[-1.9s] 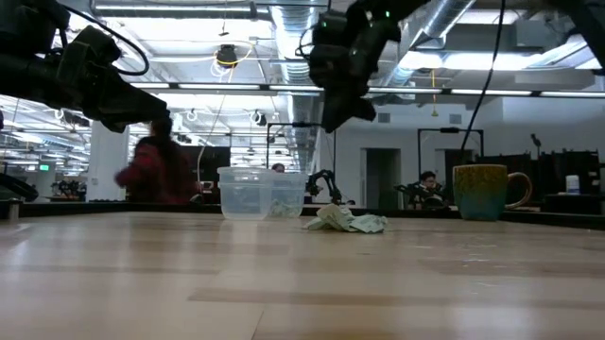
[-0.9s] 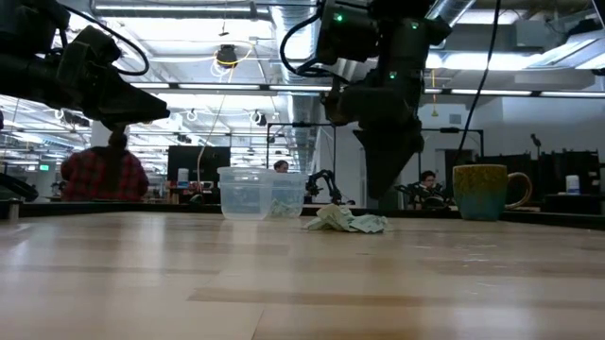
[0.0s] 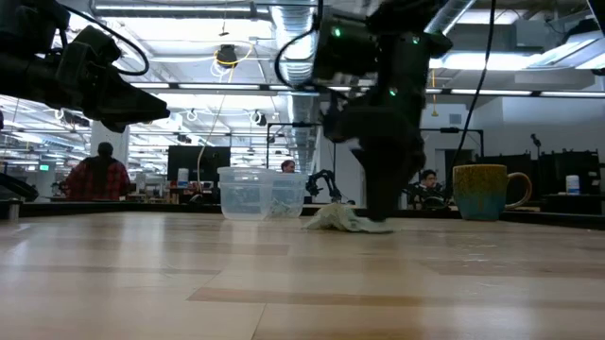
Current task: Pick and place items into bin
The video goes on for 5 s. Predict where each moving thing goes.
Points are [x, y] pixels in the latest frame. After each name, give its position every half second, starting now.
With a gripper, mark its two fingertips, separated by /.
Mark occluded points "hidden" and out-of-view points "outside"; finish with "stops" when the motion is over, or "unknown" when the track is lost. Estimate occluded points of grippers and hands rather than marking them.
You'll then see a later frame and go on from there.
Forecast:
crumpled pale green paper: [372, 225] [387, 226] [388, 195] [312, 109] [300, 115] [294, 134] [290, 163] [287, 192] [285, 204] stops
flat pale green paper scrap: [320, 224] [294, 224] stops
robot's left gripper: [169, 114]/[166, 108] [169, 114]/[166, 108] [169, 114]/[166, 108] [169, 116]/[166, 110] [169, 116]/[166, 110] [169, 117]/[166, 111] [169, 117]/[166, 111] [169, 117]/[166, 111] [169, 115]/[165, 113] [171, 109]/[169, 100] [174, 79]/[173, 63]
robot's right gripper: [375, 215]/[380, 216] [394, 236]/[396, 236] [389, 194]/[389, 195] [309, 105]/[309, 106] [295, 104]/[295, 105] [284, 136]/[285, 137] [283, 138]/[286, 143] [289, 144]/[296, 154] [277, 29]/[278, 46] outside outside/[473, 1]

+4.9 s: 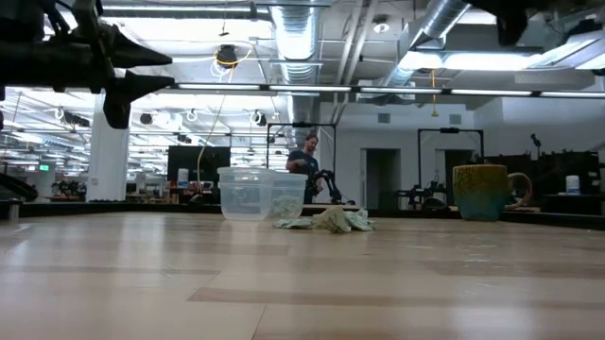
robot's left gripper: [174, 78]/[172, 61] [172, 87]/[174, 72] [172, 88]/[174, 73] [172, 88]/[174, 72] [174, 79]/[174, 63] [199, 78]/[197, 63] [264, 98]/[264, 90] [298, 168]/[298, 163] [288, 201]/[285, 201] [291, 206]/[287, 208] [294, 206]/[289, 209]
robot's right gripper: outside [489, 33]/[481, 47] [506, 34]/[492, 48] [490, 73]/[479, 85] stops

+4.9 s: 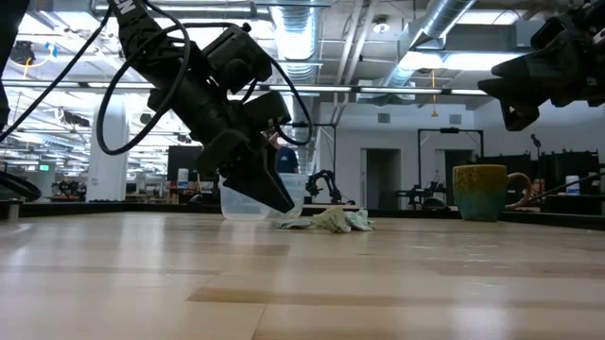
flat pale green paper scrap: [294, 224] [294, 224] [294, 224] [305, 224] [282, 219] [266, 216] [255, 214] [244, 212] stops
robot's left gripper: [294, 206]/[289, 209] [294, 205]/[290, 209] [297, 208]/[294, 211] [311, 234]/[310, 237] [292, 236]/[292, 236] [256, 112]/[256, 113] [253, 138]/[254, 138] [268, 136]/[273, 136] [306, 134]/[302, 136] [337, 157]/[332, 160] [338, 153]/[332, 154]

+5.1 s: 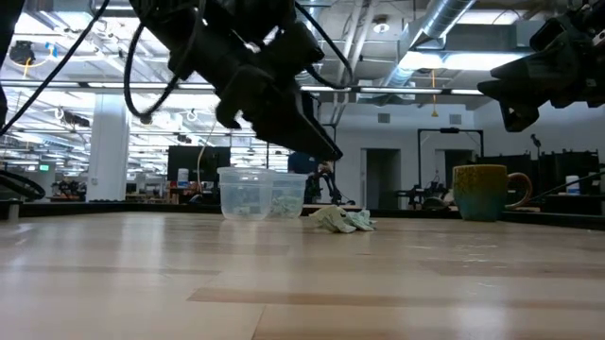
crumpled beige paper: [333, 219] [333, 219] [333, 219] [333, 219] [336, 219] [338, 218] [270, 167] [245, 144] [240, 140] [250, 201] [252, 209]
robot's left gripper: [341, 157]/[335, 158] [353, 193]/[348, 197] [337, 206]/[332, 211] [335, 208]/[329, 213] [338, 229]/[331, 236] [336, 232]/[335, 232] [269, 178]/[269, 178] [237, 131]/[237, 131] [244, 140]/[244, 140] [256, 136]/[251, 134] [312, 127]/[304, 127]

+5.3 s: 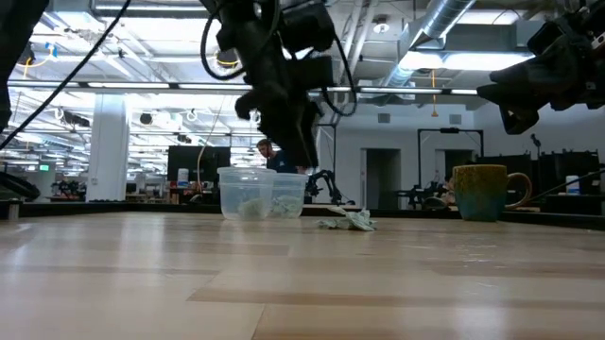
small pale paper scrap: [334, 224] [334, 224] [334, 224] [334, 223] [321, 223] [297, 158] [270, 118] [247, 132] [240, 176] [240, 208] [239, 211]
robot's left gripper: [316, 167]/[308, 168] [341, 188]/[334, 192] [333, 208]/[327, 213] [326, 217]/[321, 224] [307, 226]/[307, 226] [283, 190]/[283, 190] [258, 104]/[258, 104] [233, 143]/[233, 143] [239, 154]/[239, 154] [244, 154]/[241, 153] [328, 125]/[324, 123]

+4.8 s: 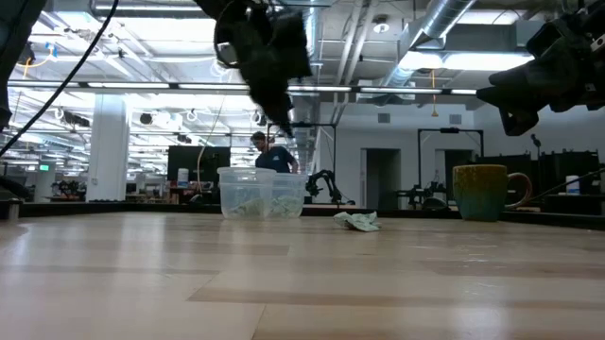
crumpled pale green paper: [357, 222] [357, 222] [357, 222] [363, 222] [372, 222] [372, 222] [372, 222] [372, 222] [376, 219] [381, 214] [381, 213]
robot's left gripper: [294, 137]/[291, 133] [343, 127]/[341, 123] [346, 178]/[345, 174] [344, 223]/[342, 222] [355, 221]/[353, 220] [374, 199]/[373, 202] [369, 199]/[369, 202] [364, 203]/[364, 206] [364, 202]/[363, 206] [366, 233]/[365, 237] [365, 237]/[365, 238]

